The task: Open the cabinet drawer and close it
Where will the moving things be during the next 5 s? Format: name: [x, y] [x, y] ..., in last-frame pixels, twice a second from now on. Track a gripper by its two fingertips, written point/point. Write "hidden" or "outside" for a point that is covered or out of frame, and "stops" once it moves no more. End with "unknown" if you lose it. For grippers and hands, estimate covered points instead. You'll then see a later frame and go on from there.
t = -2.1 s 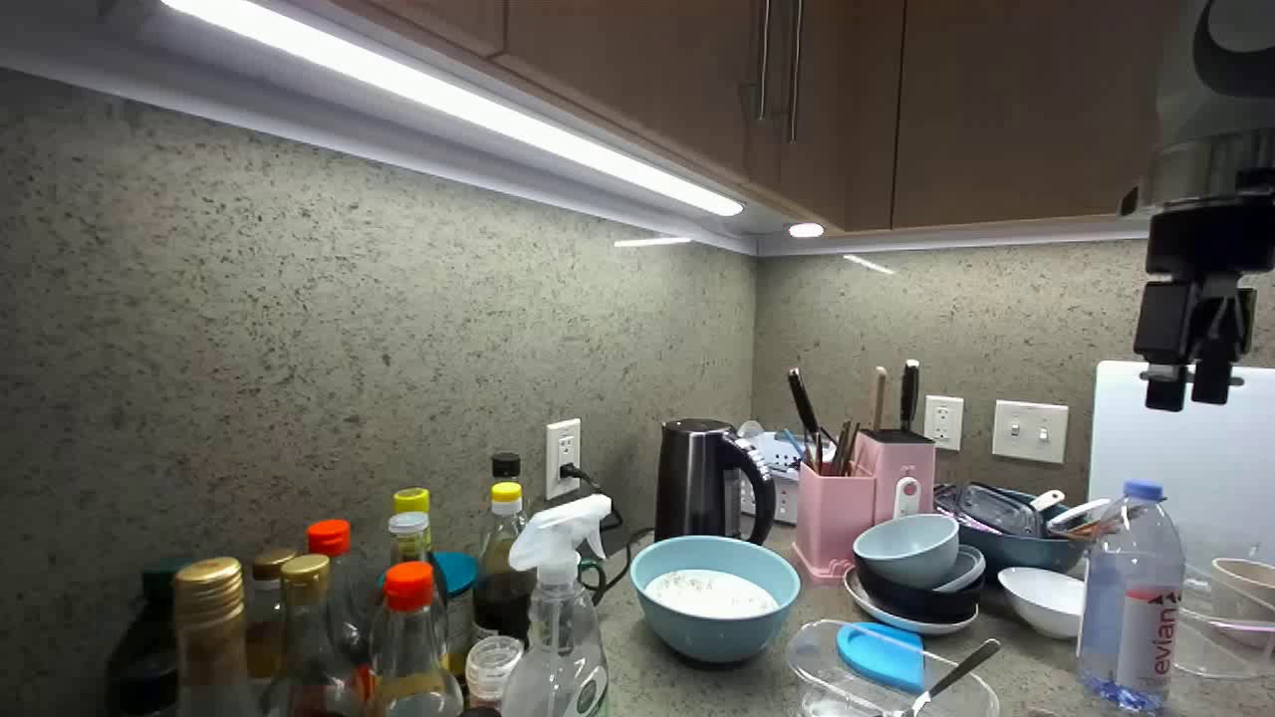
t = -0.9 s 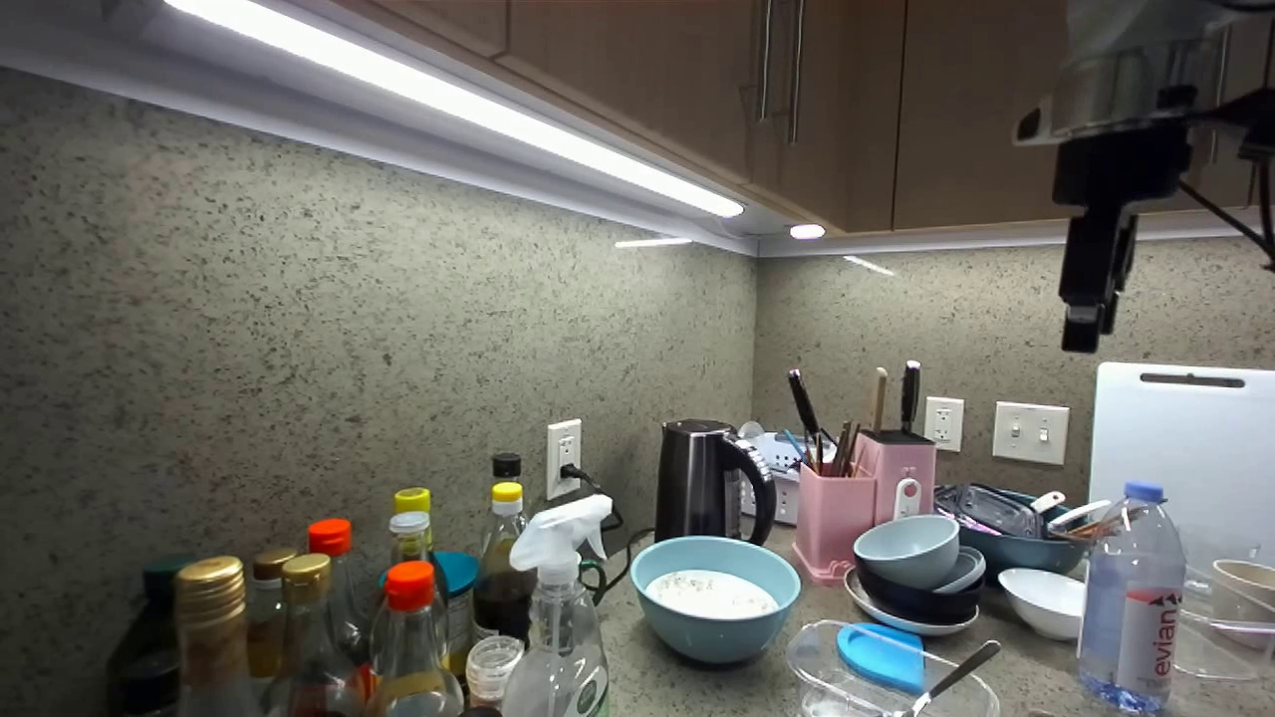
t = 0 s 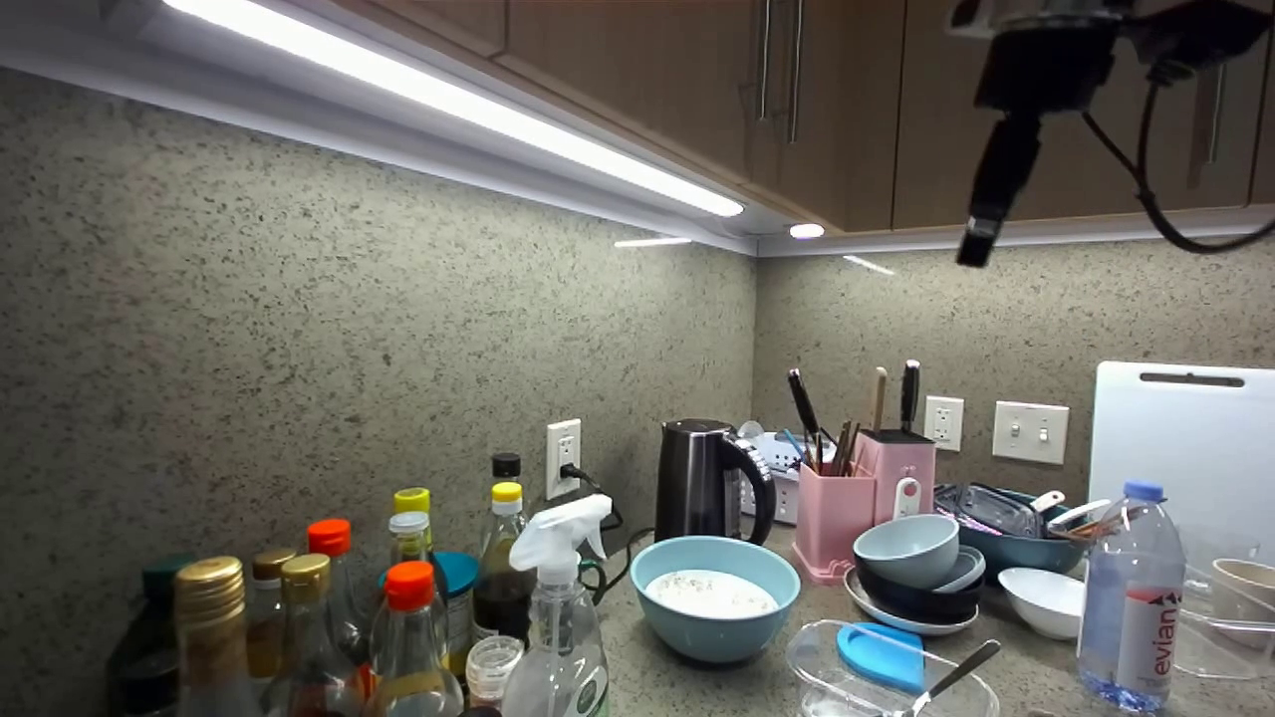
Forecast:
gripper: [978, 246]/[967, 263] [897, 153]/[879, 164] [851, 103]/[835, 114] [811, 45]/[789, 52] [798, 60]/[763, 56] [784, 68]/[743, 61] [751, 81]/[714, 65] [750, 78]/[725, 68] [749, 76]/[742, 74] [754, 75]/[750, 75] [788, 61]/[784, 60]

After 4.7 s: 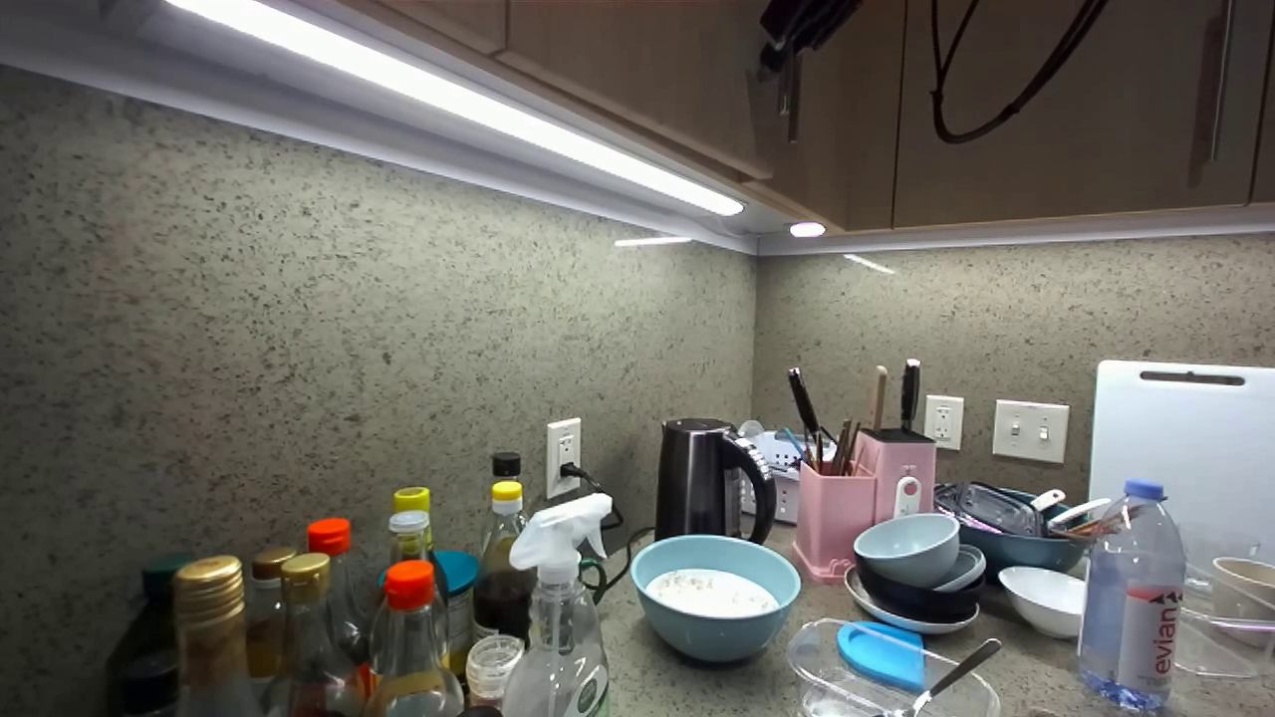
brown wooden cabinet door: [659, 64] [674, 64] [686, 63] [698, 62] [715, 60] [725, 58] [769, 50] [789, 46] [804, 40] stops
gripper: [767, 70]/[763, 70] [789, 60]/[785, 59] [786, 62]/[782, 61] [823, 46]/[818, 45] [856, 28]/[851, 26] [858, 25]/[853, 24] outside outside outside outside outside

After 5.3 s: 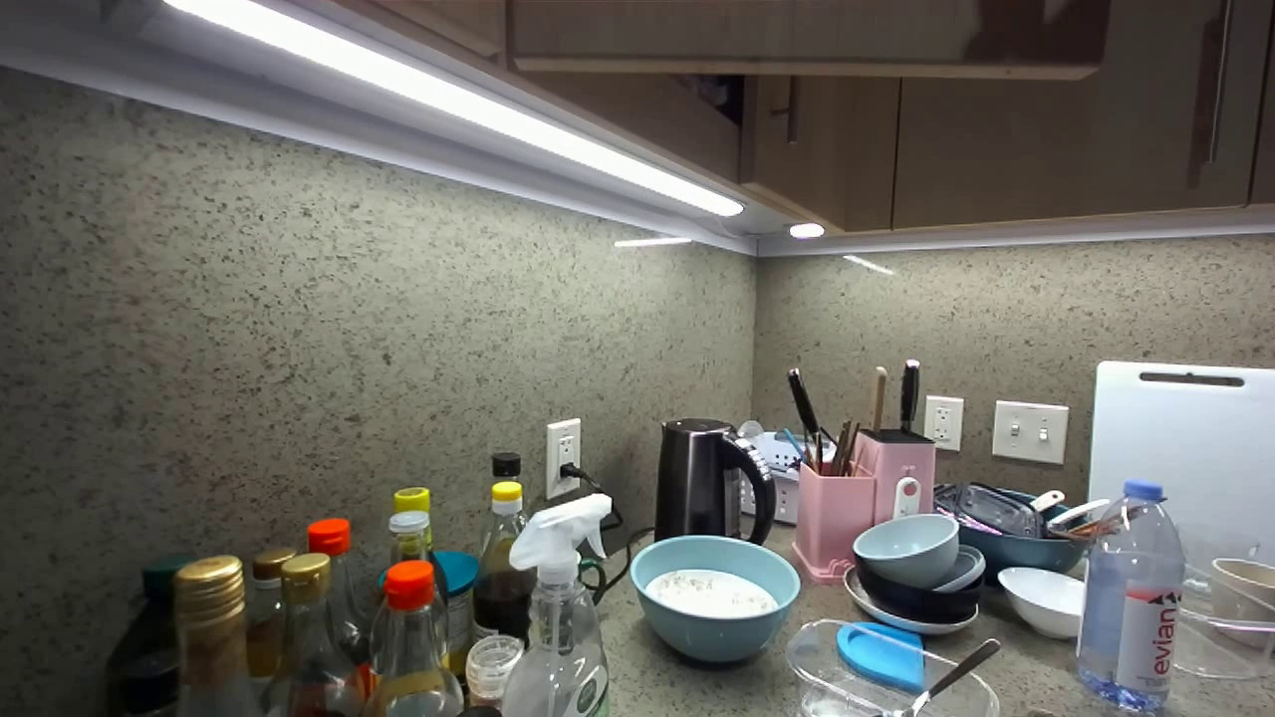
brown wooden cabinet door: [809, 38] [809, 38] [805, 40] [764, 52] [732, 58] [721, 58] [707, 60] [692, 62] [677, 63] [666, 64] [655, 64]

